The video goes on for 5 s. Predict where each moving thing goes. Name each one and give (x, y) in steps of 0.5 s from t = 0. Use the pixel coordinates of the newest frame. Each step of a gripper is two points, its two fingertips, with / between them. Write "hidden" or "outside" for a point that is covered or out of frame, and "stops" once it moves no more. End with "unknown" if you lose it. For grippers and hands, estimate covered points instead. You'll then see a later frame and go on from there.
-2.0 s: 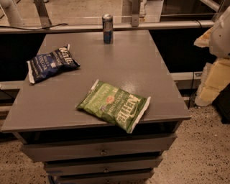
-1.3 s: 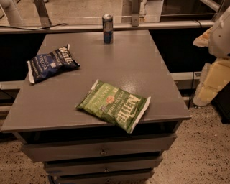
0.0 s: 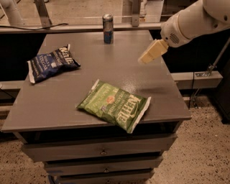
blue and silver drink can: (108, 29) (108, 29) (108, 29) (108, 29) (108, 29) (108, 29) (108, 29) (109, 29) (112, 28) (116, 28) (124, 28)
robot gripper with yellow fingers: (141, 62)/(160, 27) (134, 57)/(155, 27) (126, 51)/(150, 27) (118, 46)/(139, 25) (103, 36)/(123, 21) (96, 32)/(116, 20) (90, 29)/(109, 19) (95, 28)/(110, 21) (102, 27)/(113, 22) (109, 26)/(118, 23) (116, 26)/(125, 23)

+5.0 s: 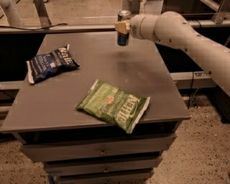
blue and silver drink can: (124, 28) (131, 44) (142, 52) (155, 58) (158, 61) (154, 64) (144, 67) (139, 70) (135, 71) (134, 70) (133, 70)
robot gripper with yellow fingers: (116, 26)/(125, 23) (123, 40)/(134, 37) (134, 49)/(145, 45) (146, 55)/(158, 51) (150, 58)/(162, 54) (146, 60)/(158, 57) (136, 63)/(149, 59) (130, 66)/(143, 62) (126, 68)/(140, 63) (124, 67)/(140, 62) (115, 72)/(147, 57)

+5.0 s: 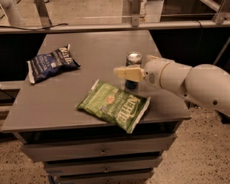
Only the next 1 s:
robot gripper with yellow fingers: (115, 72)/(147, 57) (122, 72)/(160, 55) (140, 69)/(173, 51)

